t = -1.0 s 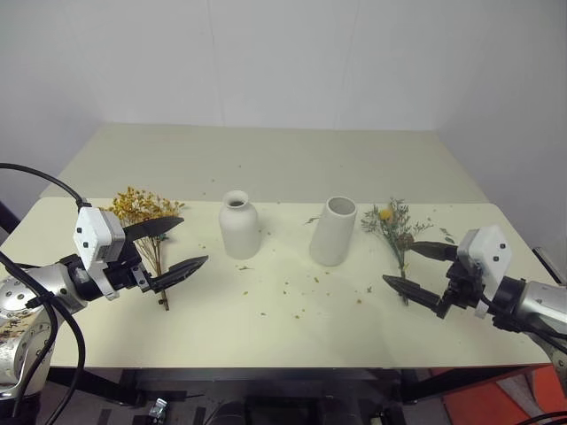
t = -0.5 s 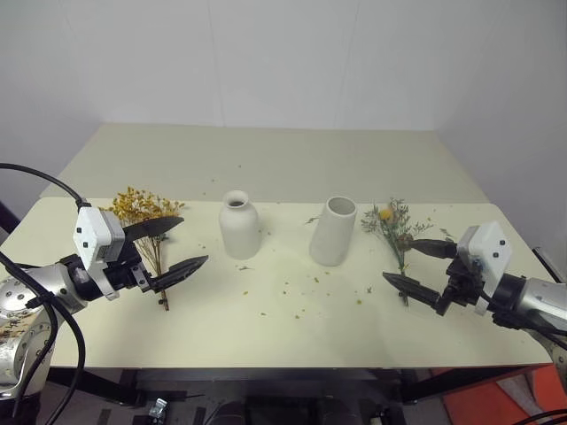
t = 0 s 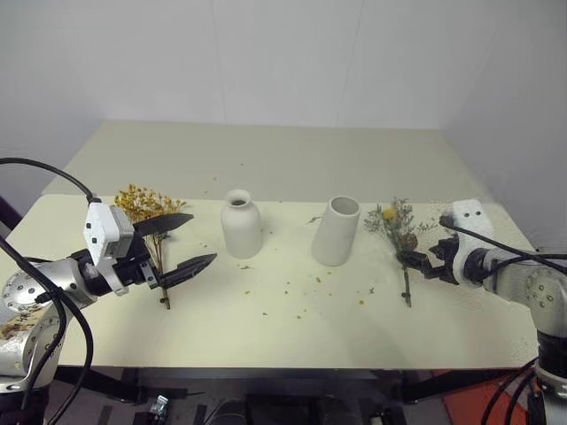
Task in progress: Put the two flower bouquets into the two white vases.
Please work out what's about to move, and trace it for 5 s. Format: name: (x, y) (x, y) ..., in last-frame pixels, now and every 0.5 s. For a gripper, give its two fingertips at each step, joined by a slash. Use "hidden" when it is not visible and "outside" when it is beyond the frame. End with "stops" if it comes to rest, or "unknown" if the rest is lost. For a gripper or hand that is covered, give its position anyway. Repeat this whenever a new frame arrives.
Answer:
green bouquet with yellow bloom: (396, 241) (396, 241) (406, 194) (417, 147) (386, 76) (347, 86) (330, 139) (342, 166) (338, 174) stops
left gripper: (194, 216)/(217, 254) (241, 202)/(256, 240) (259, 196)/(274, 235) (276, 191)/(292, 229) (294, 191)/(310, 226) (298, 191)/(315, 225) (298, 190)/(315, 225) (294, 189)/(312, 224) (237, 190)/(261, 220) (197, 221)/(216, 235) (158, 251)/(171, 249)
right gripper: (410, 254)/(397, 255) (407, 262)/(389, 265) (412, 222)/(399, 225) (418, 182)/(408, 186) (379, 117)/(370, 118) (347, 138)/(338, 139) (339, 170)/(325, 174) (361, 186)/(329, 197) (347, 228)/(326, 259) (322, 225)/(301, 257) (296, 222)/(276, 255)

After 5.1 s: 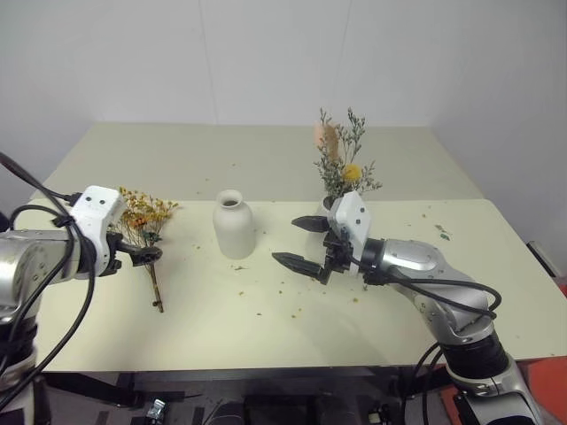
yellow dried flower bouquet: (146, 234) (146, 234) (146, 234) (143, 223) (137, 156) (172, 58) (224, 78) (229, 94) (226, 118) (227, 157) (232, 158)
left gripper: (151, 257)/(162, 252) (148, 262)/(168, 267) (148, 258)/(175, 263) (143, 252)/(151, 253) (139, 196)/(148, 197) (188, 112)/(197, 113) (227, 133)/(236, 136) (229, 145)/(239, 148) (218, 156)/(236, 165) (183, 173)/(218, 194) (184, 201)/(213, 234)
right gripper: (291, 221)/(271, 254) (285, 224)/(268, 258) (273, 233)/(263, 273) (274, 232)/(264, 271) (272, 223)/(260, 260) (275, 214)/(257, 247) (280, 202)/(257, 229) (282, 194)/(258, 219) (281, 193)/(257, 219) (283, 196)/(260, 222) (311, 218)/(290, 249)

